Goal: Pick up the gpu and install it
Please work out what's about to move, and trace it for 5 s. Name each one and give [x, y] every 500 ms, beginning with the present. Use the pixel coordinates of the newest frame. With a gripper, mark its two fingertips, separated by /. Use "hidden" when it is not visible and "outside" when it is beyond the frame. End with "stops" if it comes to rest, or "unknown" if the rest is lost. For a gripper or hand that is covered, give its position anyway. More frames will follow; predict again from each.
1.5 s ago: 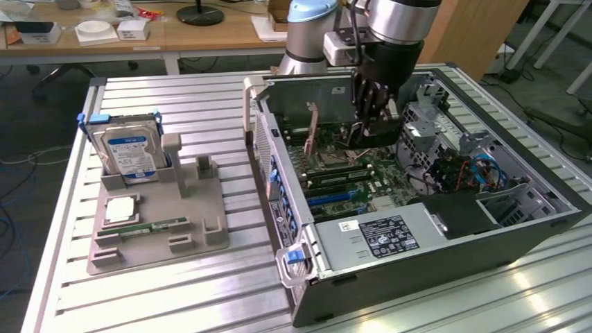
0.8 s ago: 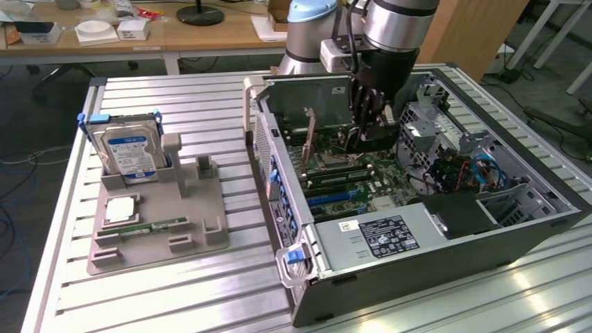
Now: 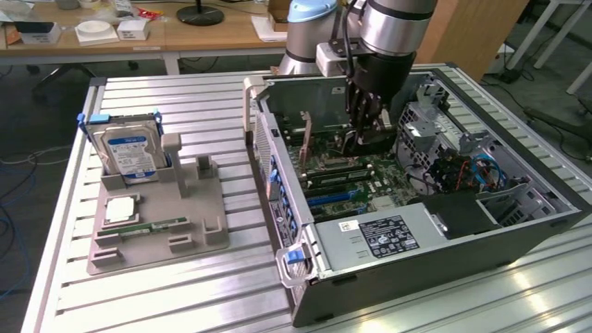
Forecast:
black graphics card with metal bracket: [352, 143] [352, 146] [351, 148] [350, 150] [350, 154] [352, 158] [353, 160] [353, 161] [351, 162] [349, 163] [348, 166]
gripper: [352, 145]/[356, 153] [353, 149]/[357, 156] [353, 151]/[356, 159] [352, 153]/[355, 160] [350, 155]/[354, 162] [352, 159]/[356, 167] [352, 161]/[356, 168] [352, 162]/[356, 169] [350, 163]/[354, 170] stops

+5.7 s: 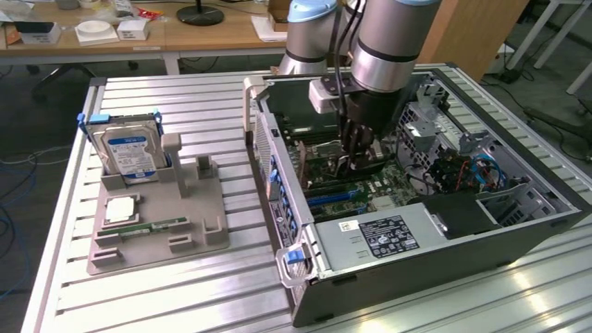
black graphics card with metal bracket: [346, 169] [344, 171] [343, 173] [341, 175] [340, 176] [338, 178] [337, 180] stops
gripper: [345, 168]/[349, 175] [343, 170]/[347, 177] [342, 172]/[346, 180] [340, 174]/[344, 182] [339, 176]/[343, 184] [338, 178]/[342, 186] [336, 180]/[340, 187] stops

